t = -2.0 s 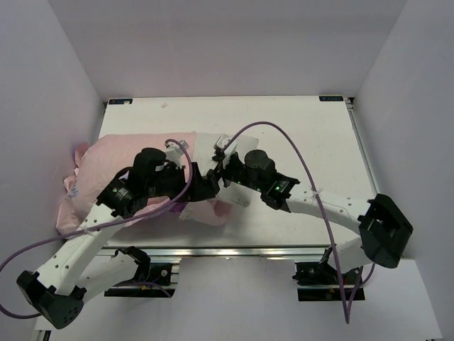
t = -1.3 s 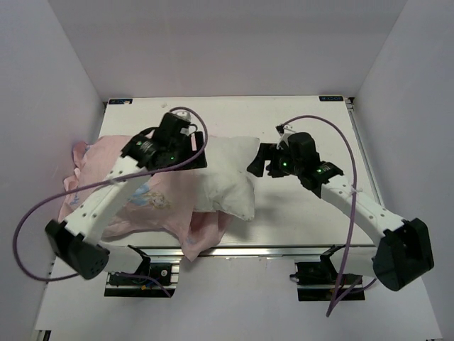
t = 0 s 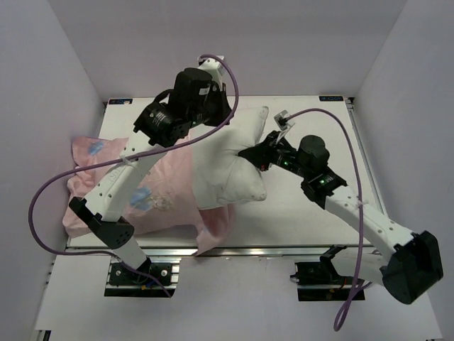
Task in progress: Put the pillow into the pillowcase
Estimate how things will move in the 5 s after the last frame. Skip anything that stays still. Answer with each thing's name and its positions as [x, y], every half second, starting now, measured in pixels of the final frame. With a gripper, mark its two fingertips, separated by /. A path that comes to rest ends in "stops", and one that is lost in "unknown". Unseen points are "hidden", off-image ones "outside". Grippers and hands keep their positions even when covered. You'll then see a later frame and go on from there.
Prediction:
white pillow: [184, 169] [191, 174] [192, 175] [192, 175] [192, 175] [201, 164] [215, 148] [223, 143] [227, 148] stops
pink printed pillowcase: [142, 189] [146, 190] [146, 190] [146, 191] [152, 187] [169, 169] [189, 146] [202, 138] stops
robot's left gripper: [231, 113]/[232, 113] [192, 162]/[211, 162] [196, 165]/[219, 166] [199, 168]/[212, 168] [215, 153]/[215, 153] [267, 146]/[267, 146] [270, 156]/[270, 156] [250, 161]/[272, 171] [199, 191]/[225, 194] [178, 225]/[201, 217] [188, 215]/[209, 208]
robot's right gripper: [240, 151]/[240, 151] [258, 167]/[258, 167] [258, 168]/[258, 168] [258, 169]/[258, 169] [252, 171]/[252, 171] [250, 161]/[250, 161] [234, 165]/[234, 165] [237, 167]/[237, 167] [239, 189]/[255, 183] [235, 210]/[248, 191] [222, 205]/[238, 190]

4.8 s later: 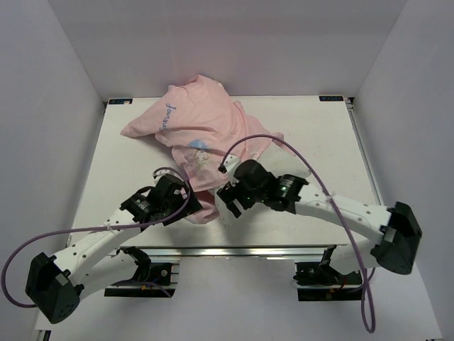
white pillow: [227, 148] [226, 148] [224, 142] [224, 139] [211, 125] [204, 127] [196, 143] [193, 149] [195, 151] stops
pink printed pillowcase: [204, 139] [204, 139] [201, 136] [201, 134] [192, 129] [189, 133] [182, 147] [178, 153] stops
robot's left gripper: [181, 217]/[202, 208] [190, 215]/[211, 209] [190, 211]/[211, 207] [198, 202]/[209, 200] [218, 179]/[218, 179] [222, 180]/[222, 180] [211, 195]/[223, 194] [198, 170]/[219, 172] [222, 131]/[245, 138] [229, 127]/[247, 143] [229, 135]/[245, 150]
robot's right gripper: [227, 207]/[243, 190] [228, 198]/[232, 195] [224, 170]/[224, 170] [223, 160]/[223, 160] [214, 135]/[214, 135] [205, 113]/[205, 113] [190, 171]/[206, 157] [227, 184]/[246, 174] [263, 184]/[282, 183] [257, 182]/[269, 186] [256, 182]/[268, 187]

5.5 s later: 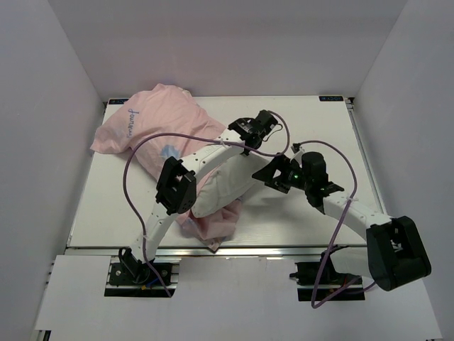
white pillow: [196, 152] [198, 148] [201, 144] [204, 146] [207, 151] [211, 155] [212, 152] [212, 137] [212, 130] stops
pink printed pillowcase: [178, 153] [183, 154] [191, 156] [196, 155] [197, 154] [199, 156] [201, 154] [203, 145] [204, 140] stops
robot's left gripper: [234, 145]/[234, 145] [242, 135]/[242, 135] [253, 112]/[253, 112] [258, 128]/[258, 128] [259, 133]/[284, 147] [231, 170]/[252, 185] [225, 186]/[241, 201] [243, 160]/[243, 160] [238, 137]/[238, 137] [241, 137]/[241, 137] [236, 136]/[236, 136]
robot's right gripper: [253, 175]/[265, 182] [247, 163]/[247, 163] [231, 142]/[231, 142] [223, 138]/[223, 138] [254, 171]/[259, 171] [273, 192]/[293, 193] [276, 197]/[297, 199] [275, 194]/[295, 194] [257, 163]/[272, 165] [250, 160]/[260, 161] [247, 152]/[259, 156]

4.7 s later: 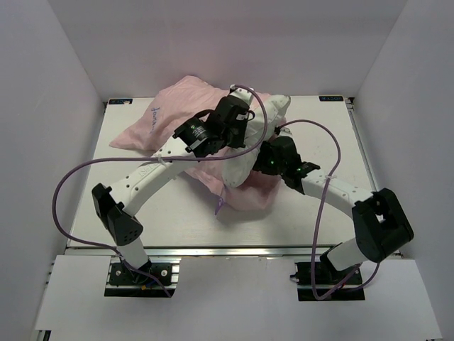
pink printed pillowcase: [204, 139] [201, 137] [199, 136] [205, 138] [206, 141] [212, 140] [213, 140] [212, 141] [212, 141] [212, 139] [210, 136]
robot's left gripper: [240, 136]/[240, 136] [235, 137]/[235, 137] [232, 138]/[232, 138] [228, 136]/[228, 136] [231, 150]/[231, 150] [246, 141]/[246, 141] [246, 143]/[246, 143] [245, 144]/[245, 144] [245, 144]/[245, 144] [245, 143]/[245, 143] [245, 134]/[245, 134]
robot's right gripper: [251, 162]/[261, 164] [243, 146]/[257, 151] [246, 140]/[246, 140] [271, 160]/[271, 160] [276, 175]/[276, 175] [251, 179]/[251, 179] [264, 154]/[269, 155] [272, 179]/[293, 185] [267, 175]/[284, 184] [272, 178]/[272, 178] [265, 166]/[265, 166]

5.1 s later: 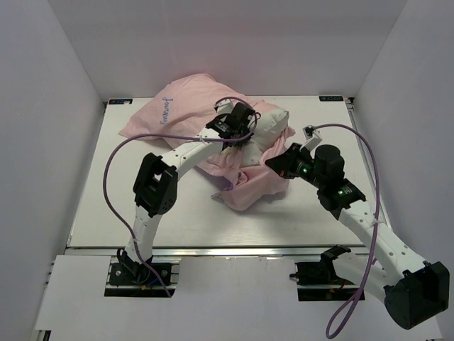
white pillow: [216, 124] [212, 129] [215, 133] [211, 139] [198, 152] [186, 161] [180, 162] [178, 162] [177, 162] [176, 161] [183, 158]
pink printed pillowcase: [210, 135] [212, 143] [212, 150] [210, 155] [203, 165] [192, 175] [185, 178] [182, 179] [181, 179] [181, 176] [193, 171]
robot's left gripper: [244, 137]/[244, 137] [227, 156]/[243, 150] [228, 112]/[253, 111] [275, 146]/[291, 160] [246, 165]/[251, 168] [242, 160]/[249, 163] [230, 163]/[239, 166] [228, 165]/[236, 168] [227, 168]/[234, 171] [226, 172]/[232, 175] [243, 155]/[253, 158]
robot's right gripper: [266, 161]/[266, 161] [264, 142]/[264, 142] [272, 175]/[272, 175] [279, 176]/[279, 176] [298, 163]/[298, 163] [272, 160]/[275, 158] [280, 180]/[301, 179] [256, 194]/[271, 194] [257, 186]/[257, 186] [271, 150]/[271, 150] [271, 140]/[271, 140]

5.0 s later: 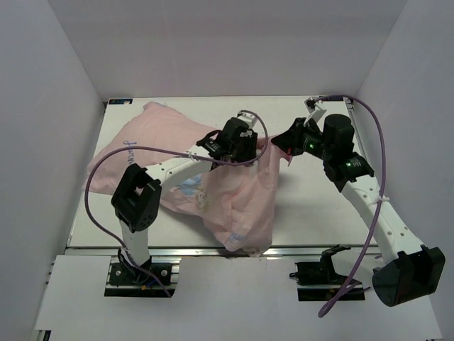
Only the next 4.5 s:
white pillow: [183, 158] [185, 157] [187, 155] [187, 153] [187, 153] [188, 152] [188, 151] [189, 151] [189, 155] [196, 153]
pink printed pillowcase: [194, 171] [198, 169] [199, 166] [199, 163] [199, 164] [200, 163] [201, 161] [202, 161] [202, 164] [207, 162]
robot's left gripper: [244, 153]/[254, 156] [211, 131]/[235, 135] [202, 156]/[225, 157] [217, 146]/[239, 145] [213, 150]/[235, 148] [214, 150]/[236, 148] [219, 147]/[240, 146] [215, 142]/[237, 140] [150, 158]/[173, 144] [138, 177]/[158, 162]
robot's right gripper: [272, 139]/[272, 139] [282, 129]/[282, 129] [275, 111]/[275, 111] [267, 125]/[283, 128] [281, 119]/[302, 117] [274, 138]/[274, 138] [260, 119]/[260, 119] [257, 122]/[277, 122] [213, 170]/[228, 154] [236, 164]/[255, 160]

